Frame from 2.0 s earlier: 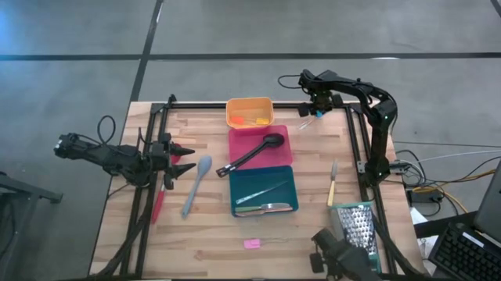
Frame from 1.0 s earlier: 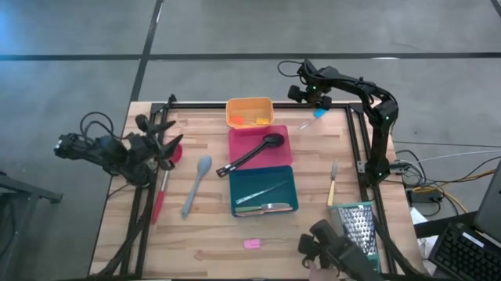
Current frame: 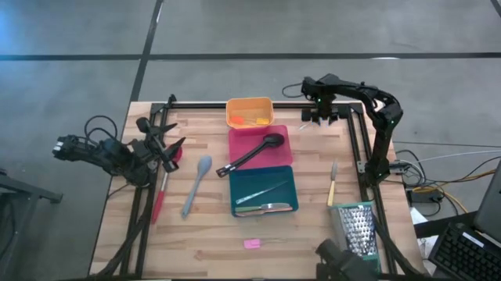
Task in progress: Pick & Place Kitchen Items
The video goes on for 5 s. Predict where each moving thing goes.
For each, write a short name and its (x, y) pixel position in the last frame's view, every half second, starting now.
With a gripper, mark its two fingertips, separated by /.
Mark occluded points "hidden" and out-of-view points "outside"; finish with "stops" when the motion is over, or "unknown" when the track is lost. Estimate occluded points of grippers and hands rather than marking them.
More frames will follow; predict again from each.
robot's right gripper: (320, 125)/(328, 125) (317, 125)/(321, 125) (317, 120)/(319, 121) (310, 114)/(314, 115) (307, 112)/(314, 116) (305, 124)/(309, 125) (300, 122)/(303, 122) (304, 108)/(311, 108) (301, 114)/(314, 114) (301, 120)/(312, 121) (303, 122)/(310, 122)

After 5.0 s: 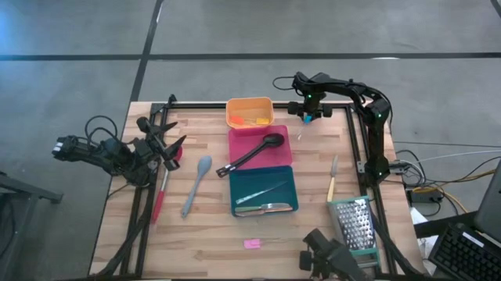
blue silicone brush with clear handle: (305, 126) (307, 123) (305, 86) (300, 52) (290, 52) (272, 73) (261, 91) (255, 103) (246, 108) (245, 115) (245, 115)
robot's right gripper: (303, 122)/(310, 122) (305, 122)/(306, 122) (301, 94)/(301, 94) (294, 46)/(294, 45) (281, 46)/(281, 45) (261, 70)/(261, 70) (252, 95)/(252, 94) (247, 104)/(247, 103) (240, 110)/(240, 110) (241, 118)/(241, 117) (241, 119)/(241, 119)

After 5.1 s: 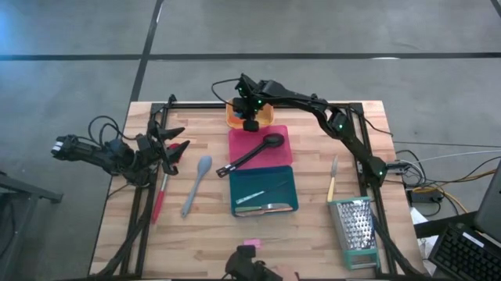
robot's left gripper: (185, 129)/(190, 140) (185, 129)/(190, 140) (186, 129)/(190, 141) (186, 129)/(190, 141) (190, 132)/(194, 143) (190, 133)/(195, 144) (191, 133)/(195, 144) (188, 126)/(196, 134) (180, 130)/(190, 136) (163, 141)/(173, 147) (161, 142)/(170, 149)
robot's right gripper: (239, 118)/(239, 118) (241, 120)/(241, 120) (238, 120)/(239, 116) (239, 113)/(240, 107) (258, 108)/(258, 102) (287, 113)/(288, 112) (301, 128)/(301, 128) (317, 139)/(317, 139) (313, 143)/(313, 143) stops

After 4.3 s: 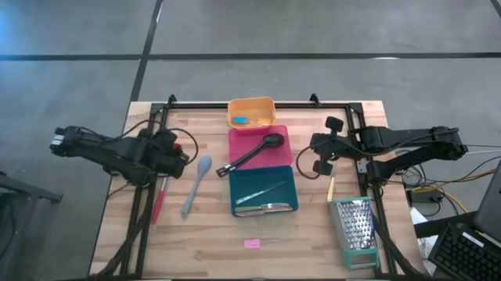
red ladle: (165, 182) (165, 182) (165, 182) (164, 181) (164, 180) (166, 176) (174, 178) (183, 174) (198, 164) (216, 154) (231, 146)
robot's left gripper: (171, 138)/(181, 144) (159, 142)/(169, 148) (169, 145)/(177, 151) (168, 144)/(177, 149) (172, 146)/(180, 152) (174, 147)/(177, 150) (183, 146)/(183, 146) (190, 143)/(190, 143) (206, 125)/(206, 125) (231, 115)/(231, 115) (253, 113)/(253, 113)

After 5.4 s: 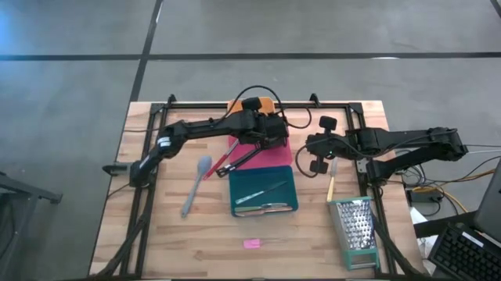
robot's left gripper: (258, 117)/(258, 117) (262, 123)/(262, 123) (261, 128)/(261, 128) (262, 124)/(262, 130) (246, 106)/(248, 114) (223, 119)/(227, 127) (200, 139)/(205, 147) (195, 151)/(200, 157) (199, 160)/(204, 165) stops
robot's right gripper: (306, 142)/(306, 142) (306, 142)/(306, 142) (306, 142)/(306, 142) (307, 143)/(307, 142) (308, 144)/(308, 144) (307, 144)/(307, 144) (307, 144)/(307, 144) (308, 144)/(308, 144) (325, 149)/(327, 147) (328, 172)/(336, 167) (326, 188)/(334, 184)

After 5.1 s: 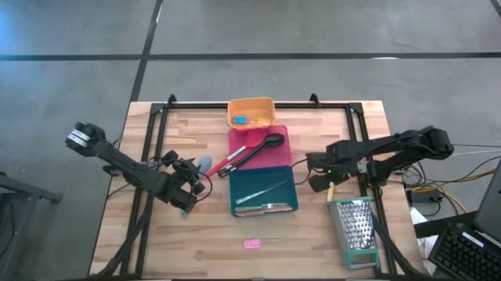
knife with cream handle: (333, 181) (331, 181) (326, 181) (321, 177) (312, 160) (292, 149) (277, 164) (263, 185) (258, 194) stops
robot's right gripper: (325, 189)/(334, 186) (322, 194)/(333, 189) (325, 197)/(330, 193) (324, 192)/(326, 191) (321, 176)/(322, 175) (294, 163)/(295, 161) (276, 164)/(276, 162) (279, 185)/(278, 183) (276, 188)/(275, 186) (277, 189)/(276, 185) (273, 189)/(272, 179)

